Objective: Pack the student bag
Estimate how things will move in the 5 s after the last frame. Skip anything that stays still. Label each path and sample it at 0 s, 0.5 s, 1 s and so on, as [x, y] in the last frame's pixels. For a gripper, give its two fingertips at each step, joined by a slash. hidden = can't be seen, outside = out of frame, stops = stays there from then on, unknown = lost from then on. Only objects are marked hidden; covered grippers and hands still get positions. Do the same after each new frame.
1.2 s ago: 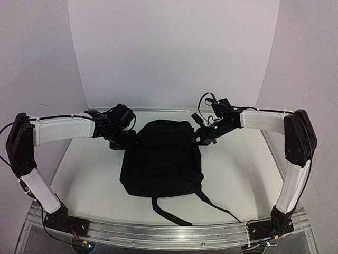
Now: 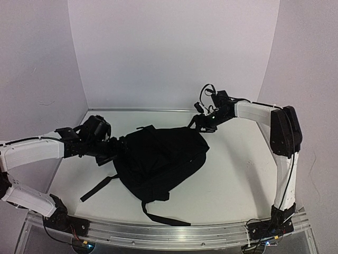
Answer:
black backpack: [158, 160] [165, 156] [164, 157] [163, 157] [163, 155] [162, 152] [162, 151] [162, 144] [168, 143] [170, 148] [169, 149]
left gripper: [127, 150]/[125, 139] [142, 133]/[138, 123] [144, 117]/[137, 106] [139, 140]/[134, 130] [133, 156]/[132, 148] [131, 148]/[129, 138] [135, 160]/[133, 153] [133, 146]/[132, 140] [140, 143]/[139, 137] [142, 148]/[140, 141] [142, 147]/[140, 139]
right gripper: [194, 131]/[188, 127] [192, 157]/[189, 154] [192, 146]/[190, 143] [193, 148]/[191, 145] [195, 155]/[194, 152] [197, 155]/[196, 152] [194, 160]/[193, 157] [195, 144]/[194, 142] [199, 151]/[198, 149] [202, 154]/[201, 151] [203, 153]/[201, 150]

